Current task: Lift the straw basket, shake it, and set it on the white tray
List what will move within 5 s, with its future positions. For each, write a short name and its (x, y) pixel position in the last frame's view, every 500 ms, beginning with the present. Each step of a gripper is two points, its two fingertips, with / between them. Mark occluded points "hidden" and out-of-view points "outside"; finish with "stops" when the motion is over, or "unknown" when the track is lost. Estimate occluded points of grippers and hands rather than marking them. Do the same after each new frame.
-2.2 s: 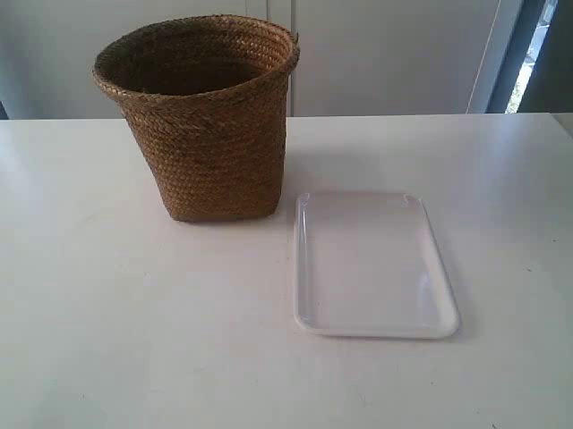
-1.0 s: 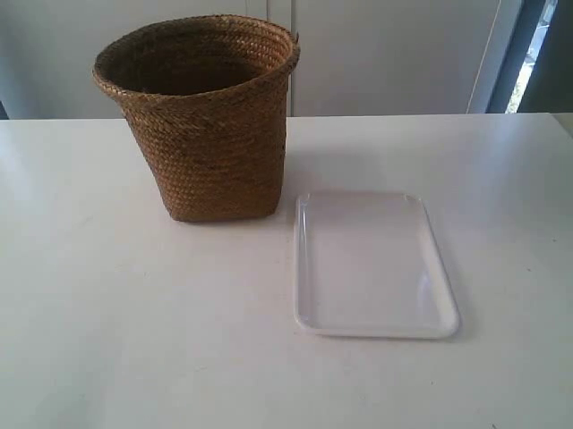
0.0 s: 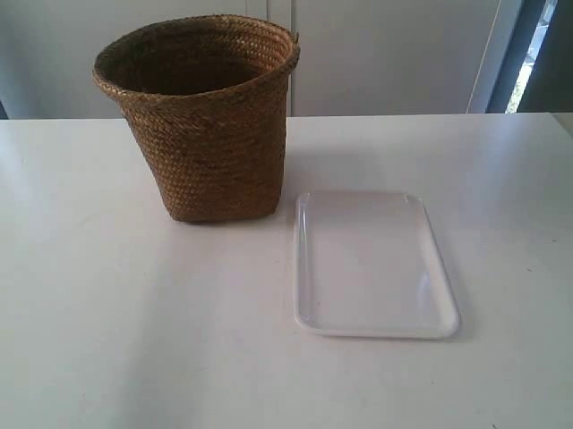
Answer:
robot's left gripper: outside outside outside outside outside outside outside (21, 18)/outside (50, 17)/outside (63, 24)/(101, 9) (73, 36)/(108, 22)
robot's right gripper: outside outside outside outside outside outside outside (291, 31)/(341, 50) (284, 40)/(337, 49) (263, 69)/(315, 76) (267, 85)/(309, 90)

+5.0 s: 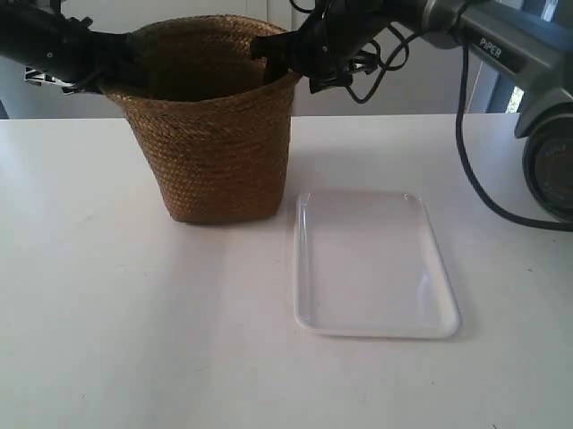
woven straw basket: (209, 114) (211, 107) (207, 102) (212, 112) (222, 132) (182, 139) (170, 192) (177, 175) (192, 168) (194, 176) (196, 180)
pile of red cylinders: hidden hidden hidden hidden hidden (213, 213) (192, 272) (208, 251) (226, 247) (225, 253) (222, 255)
robot's left gripper: (73, 36)/(108, 22) (84, 24)/(99, 17) (55, 10)/(72, 0) (52, 9)/outside (68, 29)/(87, 21) outside/(9, 22) outside outside/(13, 63) (14, 65)/(37, 60) (27, 75)/(49, 71) outside
robot's right gripper: (267, 85)/(309, 90) (278, 77)/(299, 81) (284, 49)/(309, 52) (288, 69)/(313, 72) (317, 106)/(345, 106) (293, 138)/(322, 132) (275, 205)/(304, 195) (282, 201)/(310, 192) (289, 206)/(318, 197) (291, 211)/(321, 204) (297, 124)/(330, 117)

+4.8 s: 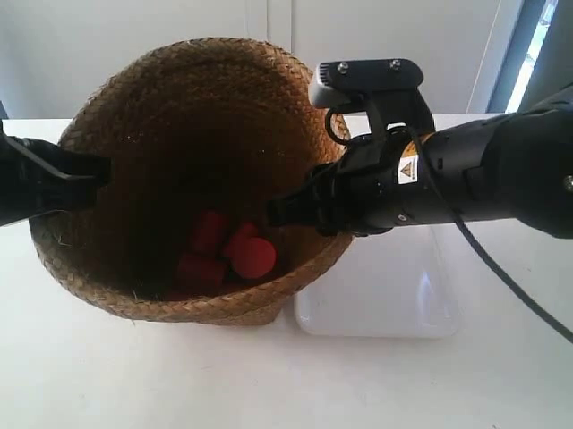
woven straw basket: (195, 181) (197, 179) (185, 154) (191, 157) (195, 181) (192, 177) (198, 185) (184, 165) stops
pile of red cylinders: (223, 257) (219, 250) (215, 248) (218, 249) (218, 254) (226, 258) (230, 270) (220, 256) (229, 256) (226, 258) (223, 261)
robot's left gripper: (27, 75)/(49, 71) (25, 69)/(46, 65) (4, 38)/(25, 34) (16, 43)/(38, 39) (18, 66)/(38, 61) (18, 62)/(38, 59) (23, 80)/(43, 77) (8, 55)/(28, 53) (13, 53)/(33, 50) outside outside/(10, 48)
robot's right gripper: (290, 209)/(319, 201) (299, 196)/(329, 188) (289, 184)/(319, 178) (288, 192)/(318, 185) (300, 203)/(329, 197) (298, 205)/(326, 198) (301, 197)/(330, 189) (289, 200)/(317, 192) (294, 203)/(323, 194) (297, 125)/(328, 117) (302, 189)/(331, 181)

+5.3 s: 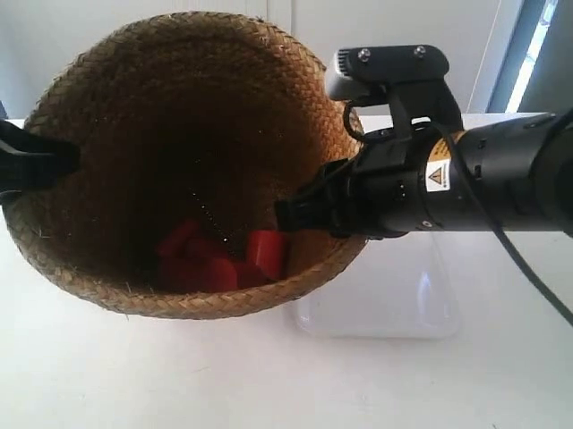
woven straw basket: (185, 166) (184, 153) (187, 148) (234, 120) (333, 80) (382, 95) (378, 112) (377, 134) (375, 151) (377, 155) (382, 155)
pile of red cylinders: (221, 263) (224, 251) (223, 245) (251, 210) (331, 161) (374, 173) (366, 181) hidden hidden hidden hidden
robot's left gripper: outside/(9, 47) outside outside (26, 16)/(43, 8) outside outside outside (260, 20)/(273, 11) (253, 46)/(279, 31) stops
robot's right gripper: (300, 205)/(329, 197) (297, 119)/(329, 111) (296, 174)/(326, 167) (331, 141)/(361, 135) (439, 79)/(471, 71) (469, 76)/(502, 69) (441, 113)/(469, 106) (427, 112)/(452, 107) (426, 140)/(451, 136) (433, 143)/(458, 138) (426, 145)/(460, 138)

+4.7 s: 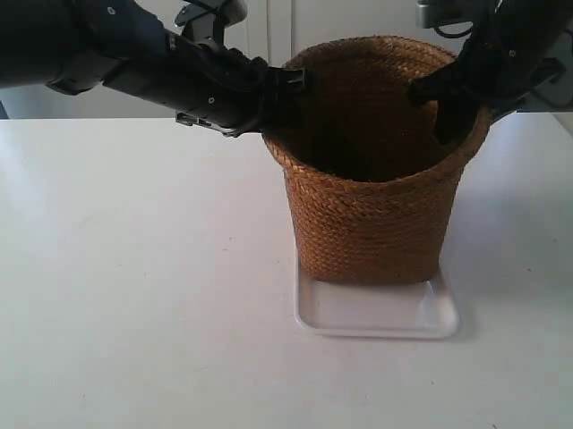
woven straw basket: (377, 156) (385, 155) (390, 154) (385, 154) stops
robot's left gripper: (253, 46)/(280, 31) (253, 46)/(280, 31) (249, 45)/(287, 25) (242, 54)/(298, 28) (208, 29)/outside outside outside outside outside outside outside
robot's right gripper: (433, 143)/(458, 138) (416, 143)/(459, 136) (414, 37)/(495, 24) outside outside (441, 3)/outside outside outside outside outside outside

